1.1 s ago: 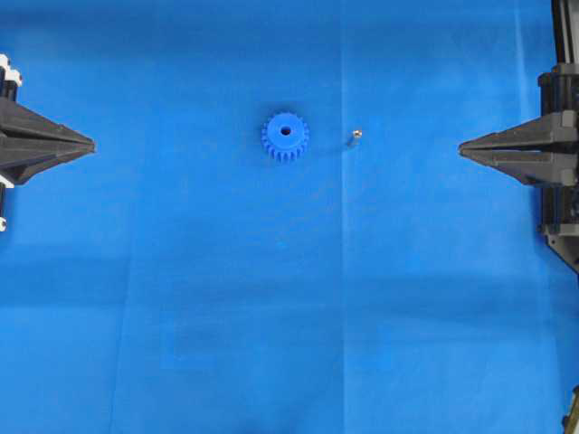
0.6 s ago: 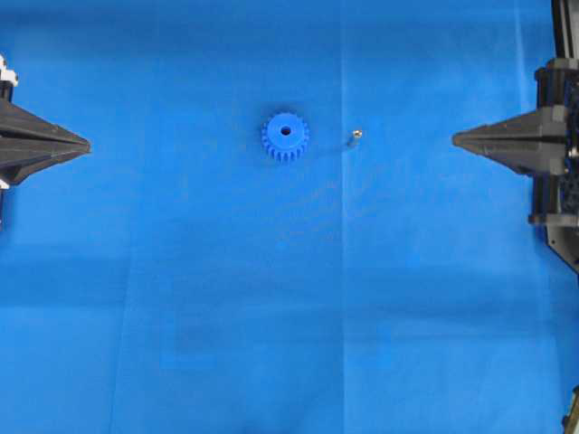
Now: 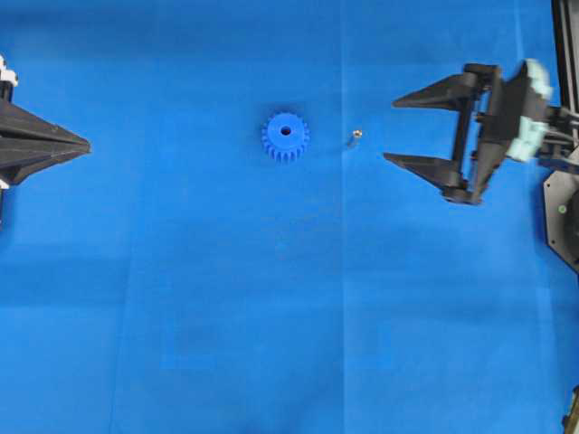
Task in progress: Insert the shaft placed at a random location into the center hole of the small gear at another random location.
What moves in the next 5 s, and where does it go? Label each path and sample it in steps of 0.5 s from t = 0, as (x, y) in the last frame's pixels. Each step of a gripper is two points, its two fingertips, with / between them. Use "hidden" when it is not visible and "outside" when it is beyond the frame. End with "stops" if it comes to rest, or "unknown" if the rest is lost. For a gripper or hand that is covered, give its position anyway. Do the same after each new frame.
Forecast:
small metal shaft: (355, 138) (355, 138) (355, 138) (358, 133) (359, 125) (333, 123) (308, 121) (288, 119) (287, 125) stops
robot's right gripper: (386, 150)/(398, 99) (351, 147)/(368, 105) (348, 138)/(357, 116) (351, 129)/(353, 125) (359, 119)/(361, 115) (354, 117)/(356, 112) (292, 113)/(294, 109) (279, 112)/(280, 108) (279, 120)/(281, 115) (279, 121)/(281, 116) (275, 123)/(277, 119)

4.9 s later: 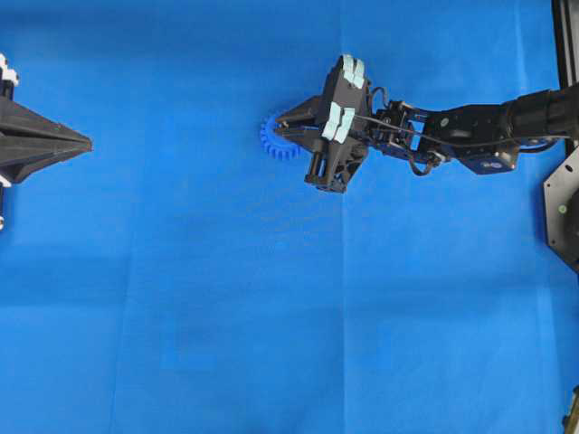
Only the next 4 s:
robot's right gripper: (275, 123)/(277, 119) (276, 125)/(278, 120) (267, 145)/(285, 101) (273, 129)/(290, 81) (295, 111)/(310, 57) (296, 113)/(311, 59) (329, 118)/(344, 65) (343, 126)/(356, 73) (343, 126)/(357, 73)

